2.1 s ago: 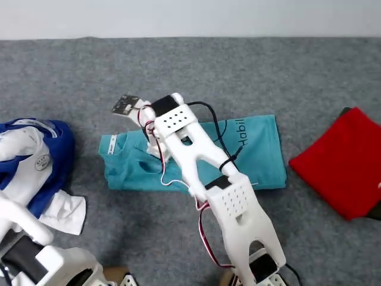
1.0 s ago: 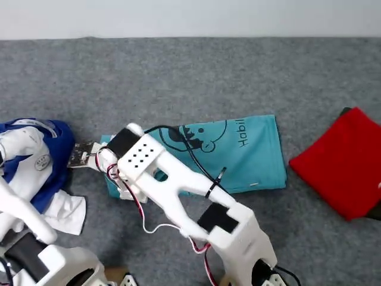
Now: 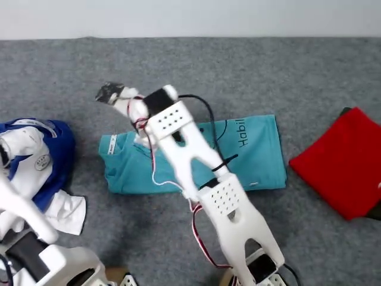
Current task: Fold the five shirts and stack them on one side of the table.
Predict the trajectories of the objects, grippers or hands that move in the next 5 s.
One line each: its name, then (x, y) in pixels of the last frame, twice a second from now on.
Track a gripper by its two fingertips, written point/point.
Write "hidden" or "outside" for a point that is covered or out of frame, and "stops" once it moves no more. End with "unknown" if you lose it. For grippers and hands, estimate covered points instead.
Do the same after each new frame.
teal printed shirt: (194, 158) (194, 158) (194, 158) (194, 158) (195, 157) (217, 155) (215, 156) (191, 158) (180, 158) stops
left gripper: (20, 195)/(13, 198) (25, 187)/(17, 189) (25, 187)/(17, 190) (26, 188)/(17, 191) (26, 188)/(17, 191) stops
right gripper: (157, 151)/(162, 148) (211, 139)/(217, 137) (230, 145)/(239, 135) (249, 152)/(260, 134) (260, 149)/(265, 142) (281, 139)/(285, 136) (254, 145)/(258, 141) (188, 152)/(193, 148) (156, 151)/(162, 146) (170, 147)/(177, 142) (191, 149)/(196, 145)

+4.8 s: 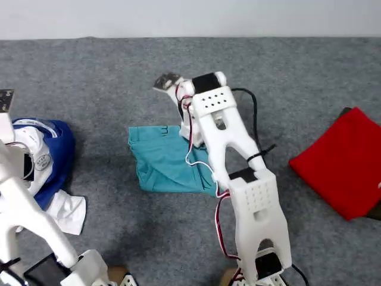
teal printed shirt: (179, 158) (179, 159) (179, 159) (177, 161) (176, 163) stops
right gripper: (197, 148)/(203, 145) (181, 150)/(186, 146) (169, 151)/(174, 147) (175, 149)/(180, 146) (180, 148)/(186, 144) (180, 145)/(185, 141) (175, 150)/(181, 146) (174, 150)/(179, 146) stops

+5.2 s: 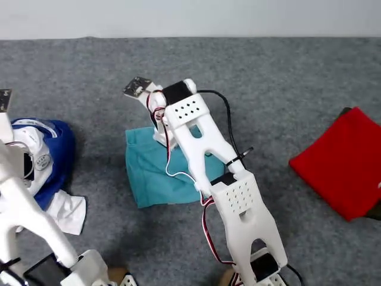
right gripper: (173, 148)/(179, 144) (171, 155)/(177, 152) (169, 157)/(174, 153) (164, 157)/(169, 154) (149, 184)/(154, 180) (143, 185)/(147, 180) (146, 184)/(150, 180) (148, 184)/(152, 180) (157, 186)/(162, 182) (170, 180)/(175, 176) (202, 135)/(207, 132)

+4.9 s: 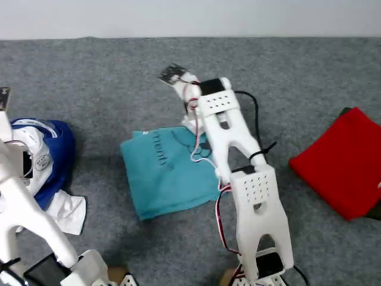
teal printed shirt: (172, 170) (180, 165) (179, 164) (177, 162) (176, 162) (176, 162) (177, 162) (182, 159) (187, 157) (204, 142) (217, 129)
right gripper: (202, 138)/(207, 135) (203, 123)/(208, 120) (162, 147)/(167, 143) (151, 140)/(156, 136) (161, 133)/(167, 129) (182, 155)/(181, 145) (187, 167)/(181, 154) (193, 164)/(189, 152) (199, 160)/(196, 150) (220, 141)/(221, 133) (238, 122)/(240, 116)

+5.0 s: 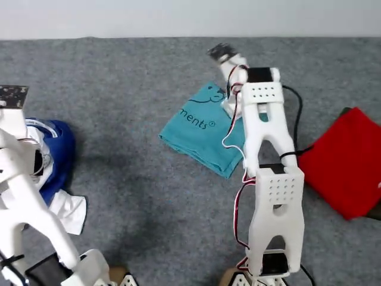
teal printed shirt: (217, 129) (217, 129) (215, 128) (212, 122) (219, 115) (253, 124) (294, 137) (335, 150) (343, 154) stops
right gripper: (238, 122)/(240, 116) (223, 119)/(231, 111) (209, 136)/(218, 120) (208, 128)/(214, 120) (225, 119)/(230, 114) (264, 128)/(269, 123) (307, 140)/(312, 136) (350, 153)/(356, 149) (360, 162)/(365, 158) (361, 170)/(366, 165) (364, 174)/(369, 169)

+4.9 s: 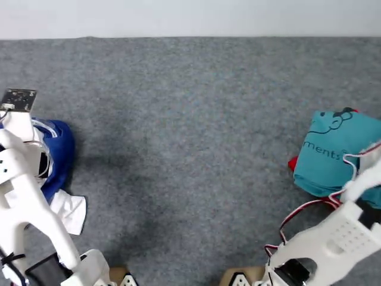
teal printed shirt: (341, 155) (344, 154) (344, 154) (342, 154) (341, 155) (341, 156) (345, 160) stops
left gripper: (34, 184)/(26, 186) (34, 185)/(26, 186) (34, 185)/(26, 186) (34, 185)/(26, 186) (34, 185)/(26, 186) (34, 185)/(26, 186) (35, 185)/(26, 186) (38, 184)/(29, 185) (41, 184)/(33, 185) (49, 179)/(34, 186) (40, 188)/(30, 193)
right gripper: (362, 176)/(367, 172) (370, 165)/(375, 161) (367, 155)/(373, 151) (342, 159)/(349, 155) (338, 166)/(344, 162) (355, 171)/(361, 168) (373, 185)/(379, 181) (373, 184)/(379, 181) (373, 183)/(379, 180) (336, 184)/(343, 184) (316, 188)/(323, 190)

